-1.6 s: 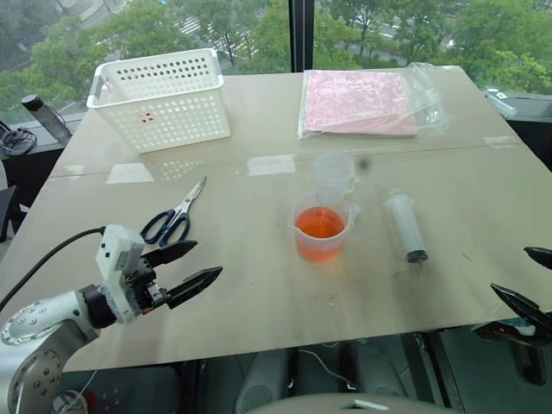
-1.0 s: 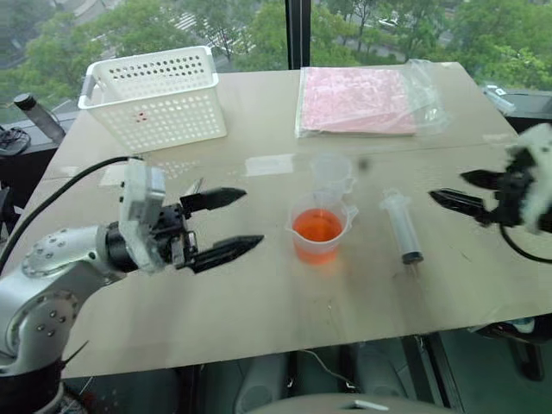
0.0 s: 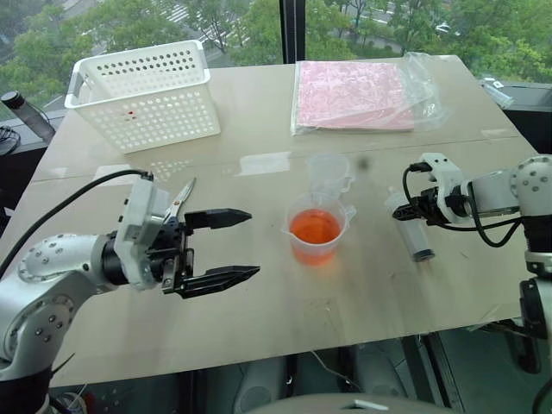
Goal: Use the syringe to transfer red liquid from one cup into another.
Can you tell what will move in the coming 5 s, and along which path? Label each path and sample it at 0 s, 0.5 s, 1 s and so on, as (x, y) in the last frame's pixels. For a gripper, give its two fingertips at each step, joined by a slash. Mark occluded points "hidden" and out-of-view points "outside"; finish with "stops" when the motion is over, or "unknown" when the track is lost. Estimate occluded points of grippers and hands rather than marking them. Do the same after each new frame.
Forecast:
clear plastic syringe: (411, 227) (375, 207) (339, 188) (322, 181) (320, 188) (317, 191) (315, 193) (318, 188) (324, 174) (330, 155) (337, 136)
left gripper: (253, 216)/(260, 267) (252, 190)/(262, 233) (251, 165)/(264, 199) (245, 195)/(250, 234) (256, 175)/(264, 215) (292, 122)/(309, 158) (313, 130)/(323, 155) (324, 136)/(326, 141) (311, 141)/(314, 150) (272, 173)/(278, 187) (234, 205)/(243, 225)
right gripper: (392, 216)/(398, 209) (357, 200)/(370, 189) (323, 184)/(342, 168) (306, 180)/(327, 162) (306, 188)/(327, 171) (302, 193)/(323, 174) (300, 195)/(322, 175) (304, 189)/(325, 170) (308, 178)/(330, 161) (314, 163)/(338, 145) (320, 147)/(345, 129)

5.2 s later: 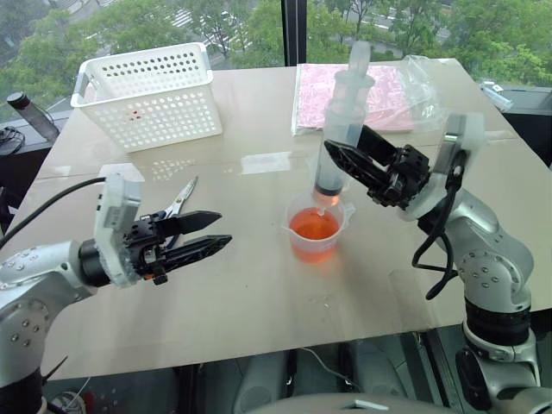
clear plastic syringe: (342, 129) (340, 107) (333, 108) (325, 126) (319, 136) (317, 136) (317, 138) (317, 144) (322, 135) (331, 122) (343, 96)
left gripper: (222, 215)/(232, 237) (229, 184)/(243, 204) (242, 147)/(259, 164) (279, 102)/(295, 119) (308, 77)/(319, 92) (315, 80)/(320, 90) (316, 91)/(319, 97) (316, 105)/(318, 110) (304, 95)/(309, 100) (271, 100)/(281, 112) (239, 151)/(254, 175)
right gripper: (324, 141)/(350, 122) (325, 114)/(348, 100) (319, 110)/(340, 99) (312, 130)/(332, 117) (307, 142)/(326, 127) (304, 143)/(324, 127) (305, 142)/(325, 127) (305, 145)/(325, 129) (311, 135)/(331, 119) (319, 121)/(341, 105) (332, 90)/(354, 76)

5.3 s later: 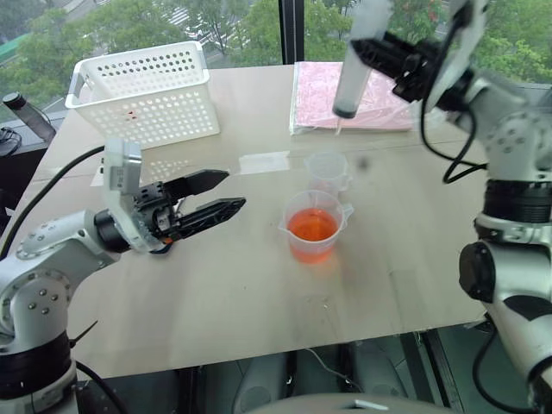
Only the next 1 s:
clear plastic syringe: (360, 56) (398, 144) (402, 203)
left gripper: (229, 173)/(246, 200) (245, 192)/(260, 222) (246, 201)/(262, 232)
right gripper: (350, 41)/(374, 32) (386, 129)/(401, 122) (400, 191)/(417, 177)

